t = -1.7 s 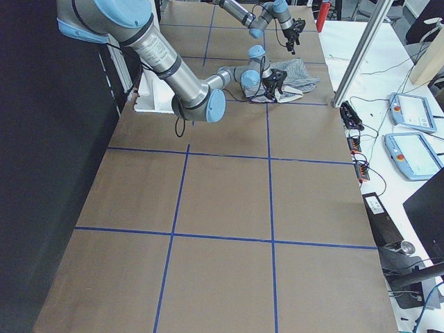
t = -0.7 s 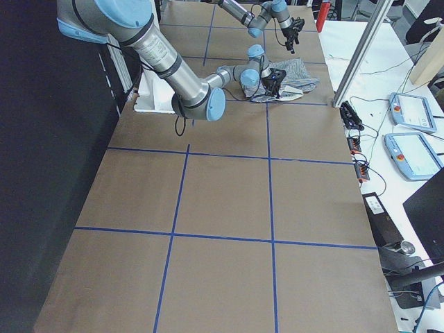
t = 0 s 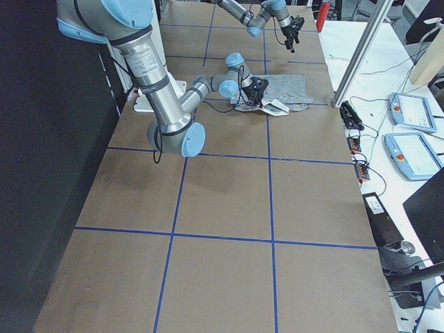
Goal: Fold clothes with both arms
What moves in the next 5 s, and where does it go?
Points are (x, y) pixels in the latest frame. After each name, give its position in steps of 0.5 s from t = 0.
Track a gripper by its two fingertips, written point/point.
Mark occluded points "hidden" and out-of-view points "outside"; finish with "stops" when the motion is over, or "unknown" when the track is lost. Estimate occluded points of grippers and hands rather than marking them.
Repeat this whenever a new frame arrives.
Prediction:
striped shirt with white collar: (271, 94) (267, 98) (264, 101) stops
robot's right gripper: (262, 107)/(261, 108) (252, 118)/(251, 119) (248, 116)/(245, 125) (244, 105)/(244, 117) (246, 94)/(248, 107) (246, 92)/(253, 99) (237, 92)/(246, 96) (229, 96)/(237, 99) (224, 99)/(230, 103) stops

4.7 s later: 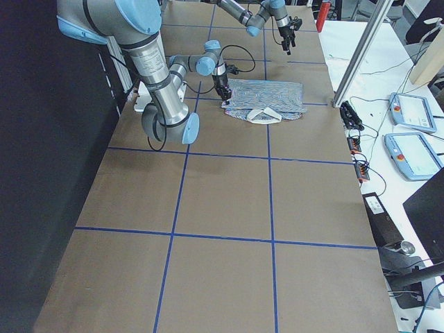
robot's right gripper: (225, 103)/(228, 105) (226, 102)/(228, 103) (226, 102)/(228, 103) (228, 102)/(228, 102) (225, 110)/(225, 110) (221, 111)/(223, 113) (226, 99)/(233, 106) (239, 97)/(245, 103) (240, 104)/(244, 107) (240, 106)/(243, 108) (240, 107)/(242, 109)

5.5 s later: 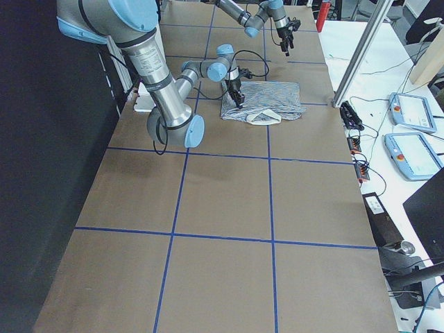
robot's left gripper: (291, 50)/(287, 58) (291, 50)/(287, 57) (291, 51)/(287, 58) (291, 51)/(286, 58) (290, 51)/(286, 58) (283, 52)/(280, 57) (255, 62)/(254, 64) (231, 77)/(233, 77) (226, 81)/(228, 82) (224, 82)/(226, 83) (222, 83)/(224, 85)
robot's right gripper: (239, 108)/(241, 109) (240, 108)/(240, 108) (243, 112)/(243, 112) (237, 118)/(237, 119) (238, 106)/(243, 113) (243, 94)/(244, 107) (243, 94)/(240, 109) (244, 98)/(239, 114) stops

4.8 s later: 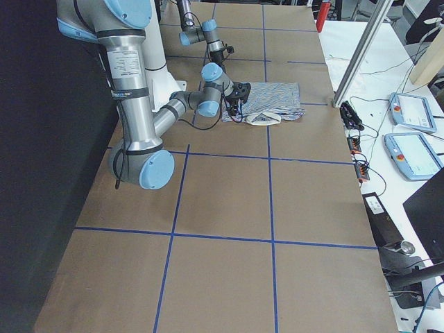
robot's right gripper: (245, 98)/(240, 114) (245, 98)/(240, 114) (245, 98)/(240, 114) (243, 99)/(237, 113) (234, 99)/(227, 108) (232, 103)/(225, 111) (232, 106)/(225, 113) (232, 106)/(225, 113) (232, 107)/(225, 114) (230, 109)/(229, 110) (229, 108)/(229, 108)

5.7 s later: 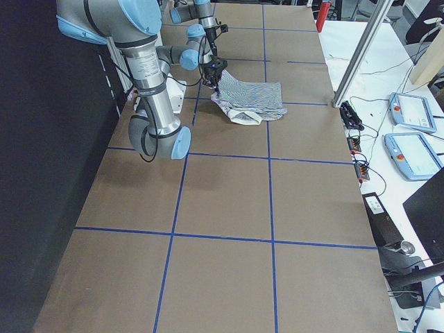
robot's left gripper: (215, 66)/(215, 66) (210, 61)/(211, 61) (225, 66)/(225, 66) (245, 70)/(245, 70) (260, 77)/(260, 77) (264, 81)/(264, 81) (265, 76)/(265, 79) (267, 65)/(265, 71) stops
robot's right gripper: (218, 90)/(217, 90) (211, 85)/(211, 86) (230, 91)/(230, 91) (246, 98)/(246, 98) (256, 105)/(256, 105) (261, 107)/(261, 108) (264, 100)/(261, 105) (260, 89)/(255, 100) (252, 94)/(249, 104) (260, 99)/(258, 108) (281, 103)/(278, 112)

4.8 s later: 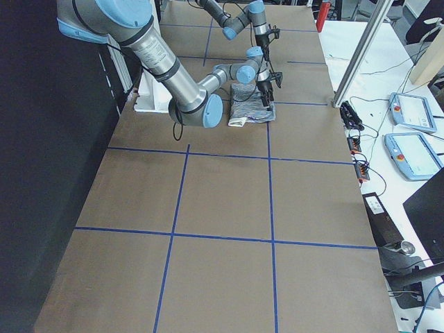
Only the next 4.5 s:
robot's left gripper: (267, 63)/(265, 68) (267, 63)/(265, 69) (266, 62)/(264, 67) (265, 60)/(262, 66) (265, 59)/(262, 64) (265, 58)/(262, 63) (265, 57)/(262, 62) (266, 57)/(262, 62) (263, 52)/(259, 58) (265, 30)/(260, 38)
robot's right gripper: (273, 102)/(271, 111) (290, 98)/(287, 108) (282, 94)/(280, 105) (265, 99)/(264, 111) (251, 102)/(249, 113) (244, 108)/(241, 120) (240, 111)/(238, 122) (243, 109)/(240, 120) (251, 101)/(248, 113) (263, 103)/(264, 117)

